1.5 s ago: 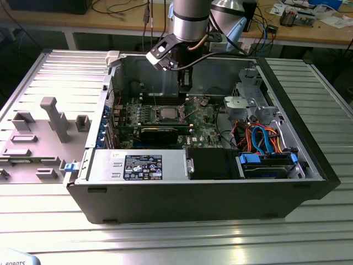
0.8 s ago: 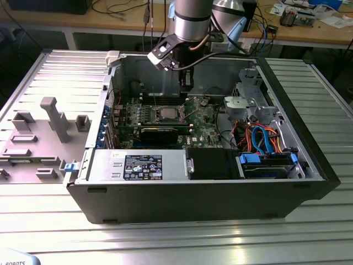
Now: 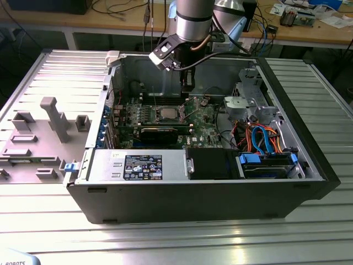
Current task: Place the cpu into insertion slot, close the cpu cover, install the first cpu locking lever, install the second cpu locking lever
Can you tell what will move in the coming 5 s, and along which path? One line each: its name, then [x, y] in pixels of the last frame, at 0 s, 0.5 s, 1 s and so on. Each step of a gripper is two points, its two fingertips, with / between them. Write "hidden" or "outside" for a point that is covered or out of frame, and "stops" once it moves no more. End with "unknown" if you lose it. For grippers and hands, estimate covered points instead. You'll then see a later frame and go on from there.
gripper: [184, 97]/[184, 97] [185, 97]/[185, 97] [186, 97]/[186, 97] [187, 97]/[187, 97] [188, 97]/[188, 97] [189, 97]/[189, 97] [190, 97]/[190, 97] [190, 97]/[190, 97] stops

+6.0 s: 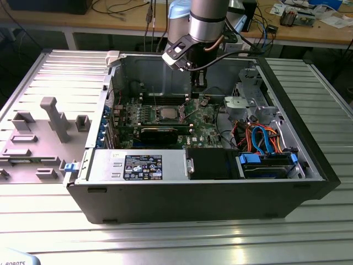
gripper: [194, 98]/[194, 97] [194, 98]/[194, 97] [195, 98]/[195, 97] [195, 97]/[195, 97] [196, 97]/[196, 97] [197, 98]/[196, 97] [197, 98]/[197, 97] [197, 98]/[197, 97] [197, 98]/[197, 97] [199, 98]/[199, 98] [204, 98]/[204, 98]

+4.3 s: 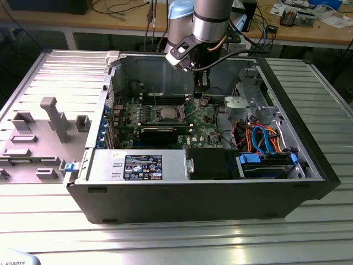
gripper: [197, 98]/[197, 97] [204, 98]/[204, 98] [205, 98]/[205, 98] [207, 98]/[206, 98] [207, 98]/[207, 98] [209, 98]/[209, 98] [210, 99]/[210, 99] [209, 101]/[209, 101] [205, 102]/[205, 102] [204, 103]/[204, 103] [202, 104]/[202, 104]

